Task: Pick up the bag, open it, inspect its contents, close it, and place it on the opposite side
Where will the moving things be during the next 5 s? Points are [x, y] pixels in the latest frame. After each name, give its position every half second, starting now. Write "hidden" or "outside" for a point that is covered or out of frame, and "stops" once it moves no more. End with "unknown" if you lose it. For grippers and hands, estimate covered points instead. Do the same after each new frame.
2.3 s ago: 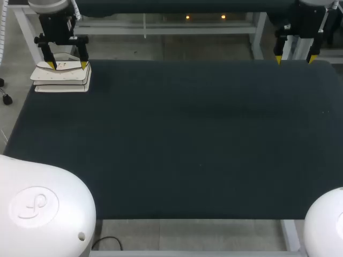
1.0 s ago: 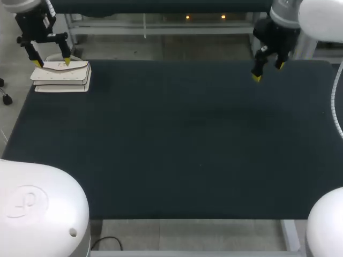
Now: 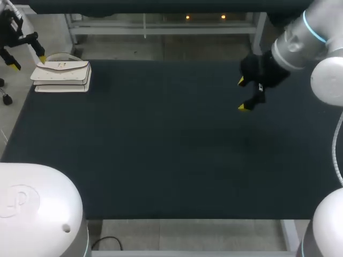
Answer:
white handbag: [61, 75] [61, 75] [61, 75] [61, 75] [61, 75] [61, 75] [62, 75] [65, 75] [75, 78] [86, 86] [94, 92]
robot's left gripper: [30, 63] [33, 62] [24, 62] [25, 65] [23, 66] [27, 69] [31, 69] [36, 70] [47, 76] [62, 84] [64, 85]
robot's right gripper: [243, 95] [243, 98] [229, 102] stops

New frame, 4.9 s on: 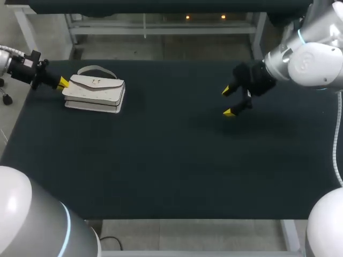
white handbag: [94, 92] [94, 93] [108, 97] [113, 99] [114, 100] [113, 100] [115, 101] [129, 105] [140, 108] [149, 110] [163, 110]
robot's left gripper: [65, 85] [65, 86] [80, 93] [82, 99] [85, 101] [85, 99] [86, 97] [100, 104] [116, 105] [121, 106] [138, 107]

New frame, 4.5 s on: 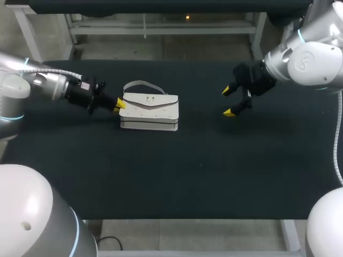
white handbag: [149, 110] [163, 110] [175, 110] [181, 110] stops
robot's left gripper: [121, 106] [138, 107] [149, 108] [153, 106] [155, 106] [155, 107] [150, 103] [139, 93] [130, 82] [127, 78] [126, 74]
robot's right gripper: [227, 102] [227, 102] [227, 102] [227, 102] [227, 102] [227, 102] [227, 96] [223, 92] [218, 92] [214, 93] [208, 98]

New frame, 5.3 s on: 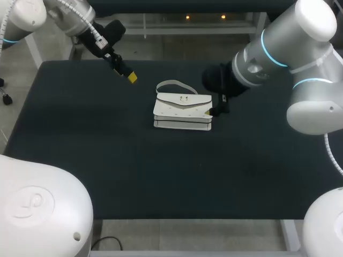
robot's left gripper: [127, 73] [129, 64] [131, 67] [137, 65] [136, 68] [145, 74] [148, 75] [150, 76] [158, 81] [164, 91] [168, 94]
robot's right gripper: [209, 98] [201, 101] [203, 110] [203, 113] [202, 114] [201, 115] [200, 114] [200, 114] [199, 116] stops

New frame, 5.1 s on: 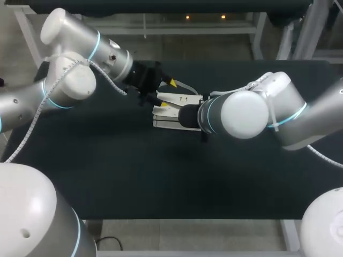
robot's left gripper: [169, 94] [172, 94] [171, 89] [170, 83] [167, 76] [167, 75] [169, 87] [166, 97] [168, 100] [167, 101] [168, 97]

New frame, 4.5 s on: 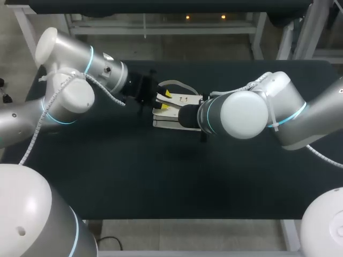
robot's left gripper: [167, 101] [168, 97] [168, 89] [167, 92] [168, 98] [168, 99] [169, 100] [172, 99] [173, 96] [171, 88] [168, 83]

